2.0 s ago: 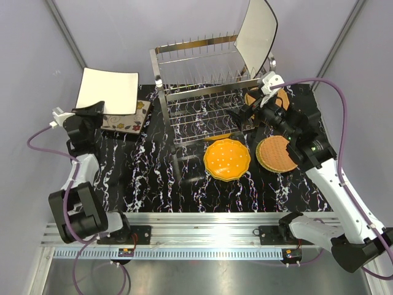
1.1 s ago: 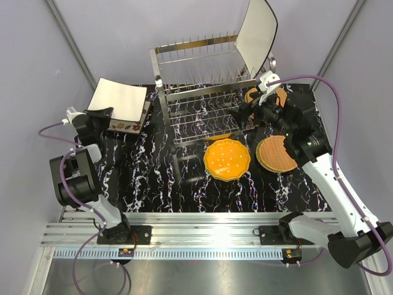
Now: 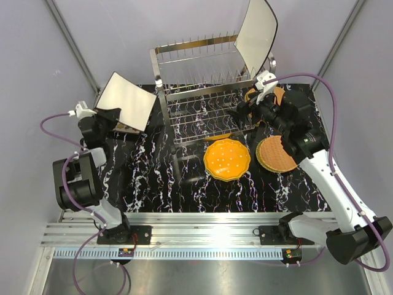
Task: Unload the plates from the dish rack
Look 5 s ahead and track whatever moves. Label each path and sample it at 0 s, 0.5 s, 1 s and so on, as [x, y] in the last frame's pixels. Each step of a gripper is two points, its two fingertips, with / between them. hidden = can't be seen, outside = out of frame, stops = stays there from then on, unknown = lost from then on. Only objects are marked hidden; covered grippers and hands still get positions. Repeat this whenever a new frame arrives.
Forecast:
cream square plate: [126, 101] [123, 104] [120, 106] [126, 108] [125, 108] [125, 109] [125, 111] [124, 114] stops
robot's left gripper: [117, 109]/[118, 109] [116, 113]/[116, 112] [113, 111]/[113, 110] [118, 114]/[118, 114] [118, 114]/[118, 114] [116, 117]/[117, 113] [114, 124]/[116, 110] [110, 128]/[116, 113] [108, 136]/[116, 120] [103, 143]/[116, 130] [100, 151]/[116, 139]
robot's right gripper: [229, 110]/[248, 95] [230, 109]/[250, 95] [232, 108]/[251, 94] [232, 108]/[251, 94] [232, 108]/[251, 94] [232, 108]/[252, 94] [234, 107]/[253, 94] [236, 107]/[256, 93] [236, 109]/[256, 94] [253, 63]/[279, 55] [261, 43]/[286, 44]

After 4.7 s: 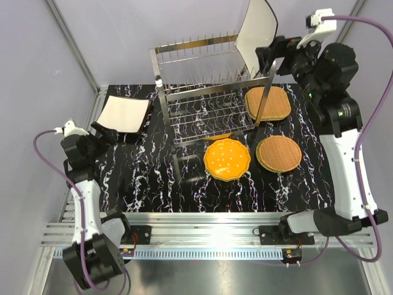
cream square plate: [257, 35] [257, 35] [257, 35] [253, 34] [252, 33] [255, 29] [257, 24] [254, 18] [247, 17] [240, 19] [235, 28]
robot's left gripper: [100, 143]/[115, 131] [105, 152]/[121, 141] [114, 151]/[128, 141] [118, 151]/[130, 141] [119, 149]/[131, 139] [119, 143]/[130, 133] [120, 137]/[130, 127] [126, 127]/[135, 118] [142, 107]/[150, 100] [169, 87]/[176, 79] [196, 74]/[203, 66]
robot's right gripper: [258, 49]/[285, 44] [261, 46]/[284, 47] [257, 46]/[271, 45] [257, 48]/[261, 48] [257, 46]/[261, 45] [259, 40]/[263, 39] [262, 27]/[266, 26] [262, 16]/[265, 15] [259, 13]/[262, 13] [252, 15]/[254, 16] [244, 31]/[245, 33]

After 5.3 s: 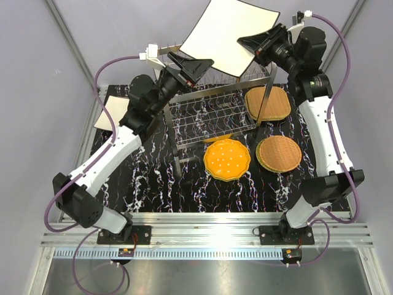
cream square plate: [230, 36] [221, 39] [213, 42] [207, 43] [204, 45] [200, 43] [186, 40] [154, 41] [105, 45] [78, 63] [87, 84]
robot's left gripper: [205, 70]/[212, 60] [213, 61]/[214, 59] [210, 63]/[210, 61] [197, 63]/[197, 62] [195, 65]/[196, 64] [191, 62]/[191, 61] [179, 58]/[179, 57] [153, 57]/[153, 56] [103, 63]/[103, 62] [85, 84]/[85, 82] [90, 100]/[89, 98]
robot's right gripper: [239, 40]/[239, 42] [230, 44]/[231, 46] [229, 47]/[230, 49] [225, 45]/[229, 51] [225, 44]/[230, 53] [225, 44]/[231, 51] [228, 42]/[233, 48] [230, 45]/[236, 47] [230, 68]/[240, 60] [238, 81]/[252, 70] [241, 89]/[255, 77]

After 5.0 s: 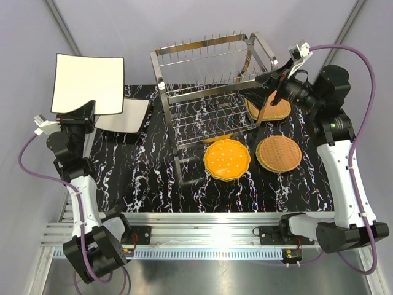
cream square plate: [88, 85] [100, 99] [108, 106] [110, 103] [116, 105] [121, 106] [122, 108] [122, 111] stops
robot's left gripper: [93, 102]/[92, 100] [104, 117]/[104, 116] [110, 120]/[109, 119] [110, 115]/[110, 114] [117, 113]/[117, 112] [119, 117]/[119, 115] [119, 118]/[120, 112] [115, 126]/[119, 112] [113, 130]/[119, 115] [112, 140]/[121, 126] [106, 134]/[119, 123]
robot's right gripper: [241, 90]/[256, 78] [243, 98]/[258, 85] [243, 101]/[259, 88] [243, 103]/[259, 90] [242, 103]/[258, 90] [243, 101]/[259, 88] [243, 101]/[259, 88] [245, 103]/[261, 89] [246, 106]/[263, 91] [256, 101]/[277, 91] [262, 104]/[285, 100]

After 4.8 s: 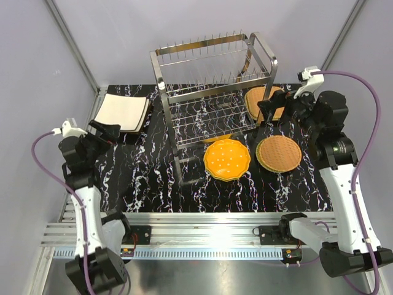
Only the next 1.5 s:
robot's left gripper: [106, 138]/[119, 126] [112, 124]/[128, 118] [104, 125]/[124, 121] [100, 129]/[121, 125]
robot's right gripper: [260, 102]/[282, 97] [272, 107]/[296, 109] [287, 109]/[312, 114] [288, 113]/[314, 118]

